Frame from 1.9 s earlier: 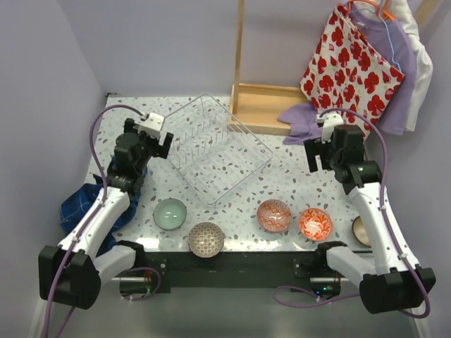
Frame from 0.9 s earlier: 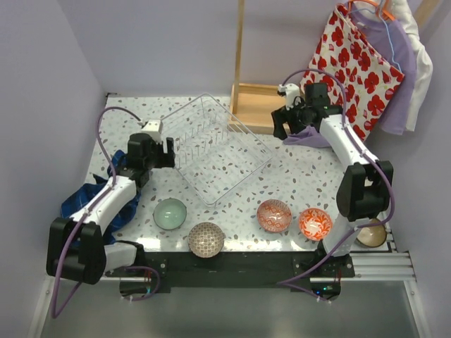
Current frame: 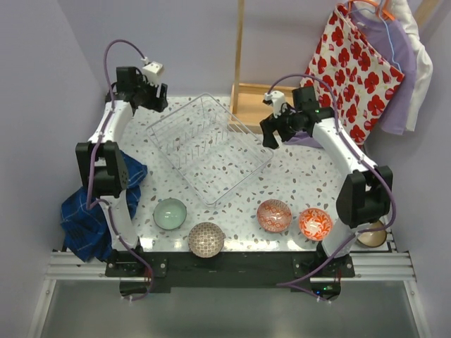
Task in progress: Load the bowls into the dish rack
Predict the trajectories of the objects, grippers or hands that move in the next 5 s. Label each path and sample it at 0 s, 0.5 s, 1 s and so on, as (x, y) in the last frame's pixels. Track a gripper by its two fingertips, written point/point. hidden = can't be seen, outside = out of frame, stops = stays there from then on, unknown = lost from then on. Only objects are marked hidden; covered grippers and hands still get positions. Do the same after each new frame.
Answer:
wire dish rack: (209, 147) (209, 147) (209, 148) (209, 149) (223, 151) (237, 152) stops
robot's left gripper: (153, 97)/(167, 104) (162, 111)/(173, 116) (167, 118)/(168, 119) (161, 131)/(163, 131) (170, 140)/(171, 140) (184, 150)/(185, 150) (182, 153)/(191, 149) (164, 128)/(178, 126) (152, 124)/(167, 122) (144, 125)/(159, 123) (137, 131)/(152, 128)
robot's right gripper: (264, 145)/(278, 132) (268, 148)/(283, 135) (273, 152)/(288, 139) (274, 152)/(290, 139) (274, 152)/(291, 138) (278, 155)/(295, 141) (281, 157)/(298, 142) (288, 196)/(295, 173) (281, 227)/(280, 203) (278, 235)/(275, 213) (275, 238)/(272, 219)

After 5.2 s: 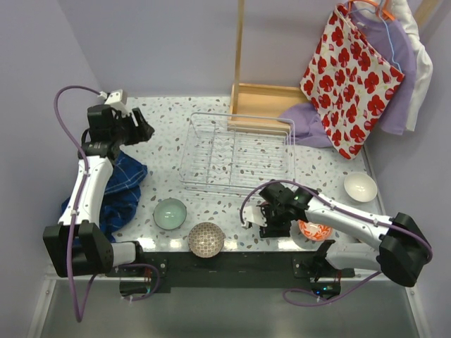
wire dish rack: (237, 154) (237, 154) (237, 154) (237, 154) (237, 154) (233, 153) (221, 150) (209, 147) (203, 145) (199, 145) (199, 145)
bowl with red interior and blue zigzag exterior: (274, 215) (272, 212) (272, 207) (260, 181) (260, 147) (263, 145) (261, 146) (255, 147) (231, 150) (214, 158) (208, 158)
robot's left gripper: (138, 132)/(153, 129) (138, 136)/(153, 133) (141, 137)/(155, 135) (163, 137)/(177, 138) (178, 146)/(190, 148) (184, 148)/(184, 148) (176, 136)/(176, 136) (167, 125)/(167, 125) (161, 117)/(161, 117) (155, 111)/(161, 119) (153, 111)/(161, 121)
robot's right gripper: (275, 235)/(272, 221) (274, 229)/(274, 228) (276, 226)/(276, 225) (263, 187)/(263, 187) (261, 159)/(261, 158) (263, 154)/(263, 153) (264, 154)/(264, 154) (256, 159)/(256, 159) (225, 157)/(225, 156) (210, 161)/(210, 161) (204, 157)/(204, 157)

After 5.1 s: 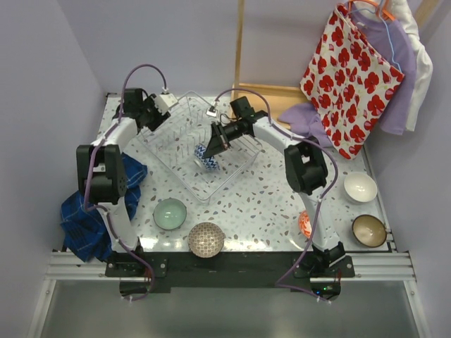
bowl with red interior and blue zigzag exterior: (207, 158) (212, 154) (218, 150) (223, 146) stops
brown patterned bowl: (206, 239) (206, 239) (206, 239) (206, 239) (206, 239) (206, 239) (206, 239) (205, 239) (205, 237) (207, 216) (202, 155)
robot's left gripper: (153, 112)/(161, 121) (153, 116)/(161, 125) (154, 118)/(162, 126) (154, 114)/(163, 123) (147, 100)/(161, 110) (129, 115)/(149, 120) (107, 119)/(129, 121) (107, 120)/(128, 120) (108, 122)/(129, 122) (118, 117)/(137, 119) (138, 106)/(154, 112)
robot's right gripper: (204, 157)/(204, 157) (212, 153)/(213, 153) (222, 150)/(227, 148) (230, 140)/(237, 135) (231, 172)/(234, 160) (229, 230)/(222, 217) (228, 248)/(218, 239) (223, 256)/(215, 249) (215, 253)/(215, 252) (218, 225)/(218, 225) (203, 161)/(203, 160)

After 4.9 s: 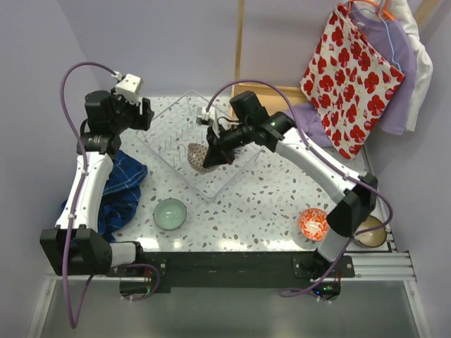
brown patterned bowl: (202, 158) (199, 136) (204, 137) (210, 151) (211, 151) (212, 151) (216, 150) (224, 146) stops
robot's left gripper: (136, 106)/(153, 112) (149, 108)/(158, 114) (173, 121)/(173, 121) (185, 135)/(185, 135) (195, 150)/(195, 150) (200, 159)/(200, 159) (206, 158)/(206, 158) (217, 146)/(217, 146) (223, 137)/(223, 137) (190, 105)/(200, 116) (144, 127)/(164, 135)
robot's right gripper: (204, 164)/(204, 163) (200, 133)/(200, 133) (207, 132)/(207, 132) (211, 146)/(211, 146) (211, 146)/(211, 146) (211, 146)/(211, 146) (216, 141)/(219, 140) (233, 126)/(239, 121) (235, 133)/(242, 128) (237, 143)/(243, 133) (210, 198)/(207, 183)

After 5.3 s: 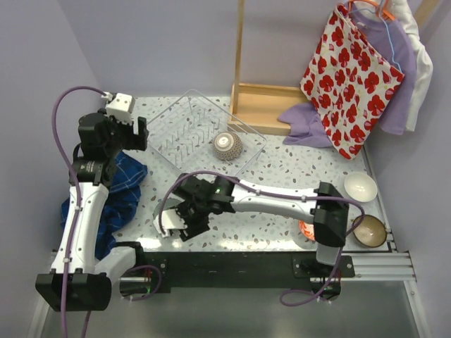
pale green bowl: (170, 213) (170, 213) (170, 213) (177, 182) (194, 144) (198, 149) (194, 156) (197, 162) (191, 162) (193, 161) (195, 159)
robot's left gripper: (124, 126)/(147, 131) (120, 127)/(144, 132) (120, 127)/(143, 132) (115, 121)/(138, 126) (155, 118)/(155, 118) (169, 124)/(169, 124) (170, 126)/(170, 126) (172, 128)/(172, 128) (175, 135)/(175, 135) (176, 135)/(176, 135) (177, 142)/(177, 142)
robot's right gripper: (191, 232)/(183, 218) (178, 234)/(172, 224) (176, 229)/(176, 228) (162, 219)/(162, 218) (204, 140)/(204, 139) (198, 142)/(198, 142) (198, 147)/(198, 148) (199, 156)/(199, 156) (193, 155)/(193, 155) (194, 156)/(194, 156) (200, 152)/(202, 151)

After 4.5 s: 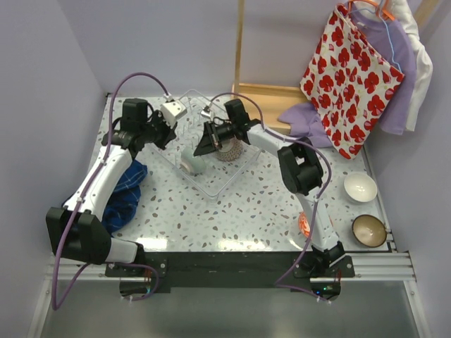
pale green bowl: (193, 161) (195, 158) (205, 161) stops
robot's left gripper: (176, 136)/(176, 136) (178, 142)/(178, 142) (179, 140)/(179, 140) (179, 132)/(181, 134) (180, 135)/(183, 138) (178, 139)/(181, 142) (177, 136)/(180, 140) (179, 133)/(182, 136) (179, 131)/(182, 134) stops
robot's right gripper: (194, 156)/(195, 156) (201, 150)/(203, 149) (213, 138)/(217, 134) (279, 180)/(283, 173) (294, 218)/(302, 207) (296, 226)/(305, 215) (298, 229)/(306, 218) (296, 231)/(303, 221) (301, 234)/(307, 224) (311, 232)/(314, 226) (313, 231)/(316, 224)

